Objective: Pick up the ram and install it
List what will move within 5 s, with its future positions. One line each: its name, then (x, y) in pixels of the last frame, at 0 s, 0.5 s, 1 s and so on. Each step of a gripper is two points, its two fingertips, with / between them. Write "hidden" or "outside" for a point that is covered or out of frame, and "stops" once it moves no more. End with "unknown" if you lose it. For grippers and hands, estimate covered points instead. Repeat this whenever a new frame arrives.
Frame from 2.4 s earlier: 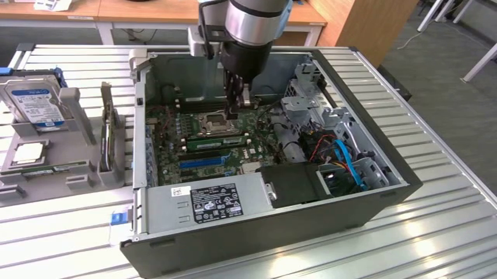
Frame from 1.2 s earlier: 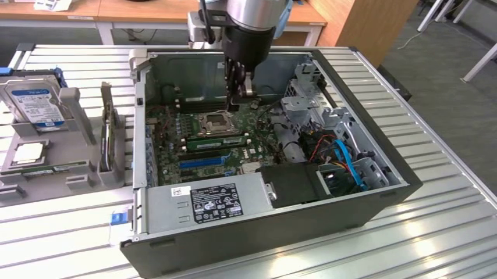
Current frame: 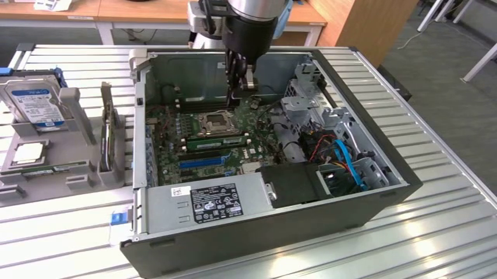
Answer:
black robot gripper: (234, 106)/(232, 102) (234, 106)/(232, 101) (234, 106)/(232, 101) (234, 106)/(232, 101) (234, 105)/(232, 101) (235, 105)/(233, 100) (238, 104)/(236, 100) (244, 104)/(242, 99) (248, 104)/(246, 99) stops

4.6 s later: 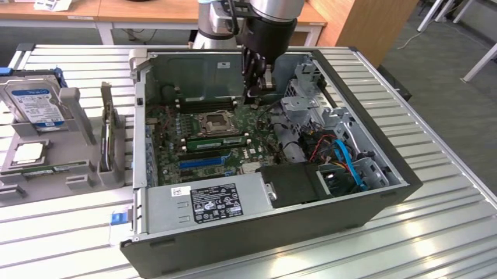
black robot gripper: (249, 104)/(248, 99) (251, 104)/(249, 99) (252, 104)/(250, 100) (252, 105)/(250, 101) (252, 106)/(251, 102) (252, 107)/(251, 103) (252, 109)/(251, 104) (252, 110)/(250, 105) (251, 111)/(250, 107) stops

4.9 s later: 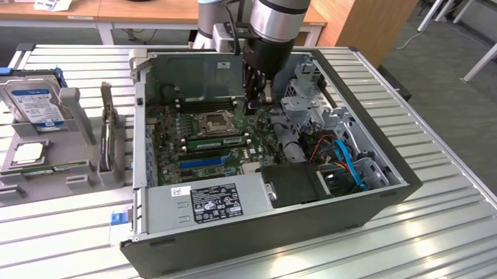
black robot gripper: (251, 114)/(249, 109) (250, 116)/(248, 111) (250, 118)/(248, 113) (250, 119)/(248, 114) (249, 120)/(248, 115) (249, 121)/(247, 116) (249, 122)/(247, 117) stops

